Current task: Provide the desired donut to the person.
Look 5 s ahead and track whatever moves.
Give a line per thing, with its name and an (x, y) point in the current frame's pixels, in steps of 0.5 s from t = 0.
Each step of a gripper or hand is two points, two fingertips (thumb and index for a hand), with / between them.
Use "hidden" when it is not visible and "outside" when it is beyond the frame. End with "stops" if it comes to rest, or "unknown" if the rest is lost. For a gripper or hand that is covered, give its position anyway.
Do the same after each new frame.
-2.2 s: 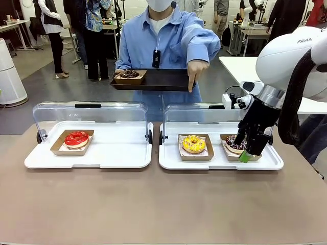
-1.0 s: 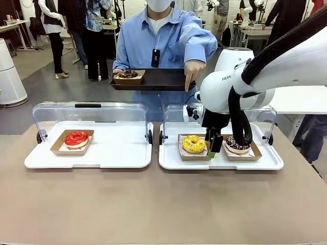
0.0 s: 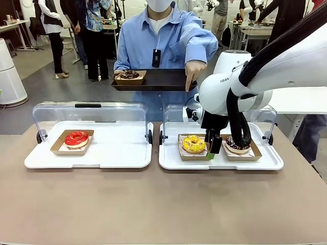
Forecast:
yellow donut in paper box: (195, 146) (195, 146) (195, 146) (195, 146) (195, 146) (196, 143) (195, 143) (191, 141) (183, 135) (177, 100) (173, 87)
hand on the right: (194, 80)/(187, 91) (194, 80)/(187, 92) (194, 81)/(188, 92) (195, 81)/(188, 92) (191, 74)/(183, 85) (202, 65)/(197, 62) (197, 77)/(198, 87) (190, 76)/(196, 86) (191, 75)/(197, 84) (192, 73)/(198, 83) (194, 73)/(199, 83)
robot's right gripper: (207, 143)/(209, 158) (209, 145)/(211, 161) (209, 147)/(210, 162) (208, 153)/(209, 160) (208, 156)/(208, 158) (208, 157)/(208, 157) (208, 156)/(208, 157) (203, 155)/(203, 155) (199, 141)/(199, 142) (195, 101)/(196, 101) (190, 90)/(191, 90)

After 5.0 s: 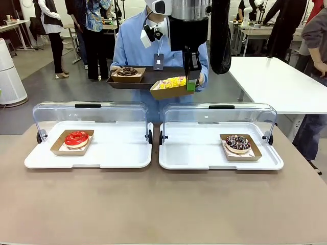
yellow donut in paper box: (173, 87) (173, 88) (173, 88) (172, 86) (167, 75) (169, 71) (176, 77) (177, 81) (178, 85) (180, 88) (180, 89)
chocolate donut in paper box: (128, 75) (124, 84) (123, 88) stops
black serving tray: (152, 78) (153, 87) (153, 91) stops
hand on the left: (120, 67)/(113, 75) (115, 75)/(108, 83) (113, 78)/(106, 87) stops
hand on the right: (194, 73)/(199, 83) (196, 78)/(203, 89) stops
robot's right gripper: (190, 90)/(191, 90) (190, 89)/(190, 89) (190, 89)/(190, 89) (190, 89)/(190, 89) (188, 84)/(188, 84) (185, 70)/(185, 70) (192, 78)/(192, 78) (192, 83)/(192, 83) (191, 83)/(193, 86) (191, 80)/(195, 86) (191, 78)/(196, 86)

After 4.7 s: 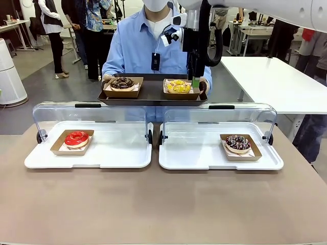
yellow donut in paper box: (181, 89) (179, 88) (177, 88) (178, 89) (181, 88) (183, 87) (189, 83) (203, 76) (219, 71) (229, 67) (237, 65)
chocolate donut in paper box: (123, 87) (121, 87) (119, 88) (120, 88) (123, 87) (126, 85) (135, 82) (158, 79) (190, 78) (218, 77) (241, 76)
black serving tray: (153, 90) (151, 90) (149, 90) (150, 91) (153, 90) (155, 88) (164, 85) (182, 81) (204, 77) (222, 75) (236, 72)
hand on the left: (113, 77)/(106, 86) (112, 78)/(104, 86) (110, 78)/(102, 87) (111, 78)/(103, 87) (114, 77)/(106, 86) (116, 76)/(109, 84) (123, 74)/(118, 84) (141, 74)/(143, 87) (167, 76)/(176, 86) (197, 78)/(206, 85) (224, 78)/(232, 84)
hand on the right: (198, 80)/(204, 91) (197, 80)/(203, 91) (196, 80)/(202, 91) (196, 80)/(202, 91) (198, 80)/(204, 91) (198, 79)/(205, 90) (201, 76)/(208, 86) (208, 69)/(215, 77) (214, 64)/(220, 71) (218, 60)/(222, 66) (223, 59)/(226, 64)
robot's right gripper: (191, 79)/(195, 86) (191, 78)/(196, 86) (191, 78)/(196, 86) (191, 78)/(196, 86) (191, 78)/(196, 86) (193, 67)/(198, 76) (230, 55)/(236, 65) (249, 67)/(256, 79) (248, 67)/(255, 79) (280, 45)/(300, 55) outside

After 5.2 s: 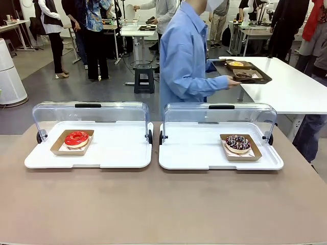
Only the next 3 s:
yellow donut in paper box: (239, 65) (257, 73) (268, 79) (270, 81) stops
chocolate donut in paper box: (247, 76) (270, 84) (282, 91) (284, 93) stops
black serving tray: (241, 72) (261, 79) (273, 87) (275, 88) stops
hand on the left: (232, 78)/(240, 83) (261, 88)/(265, 92) (276, 95)/(278, 99) stops
hand on the right: (225, 60)/(229, 64) (240, 66)/(243, 71) (252, 73)/(252, 77) (256, 75)/(254, 78) stops

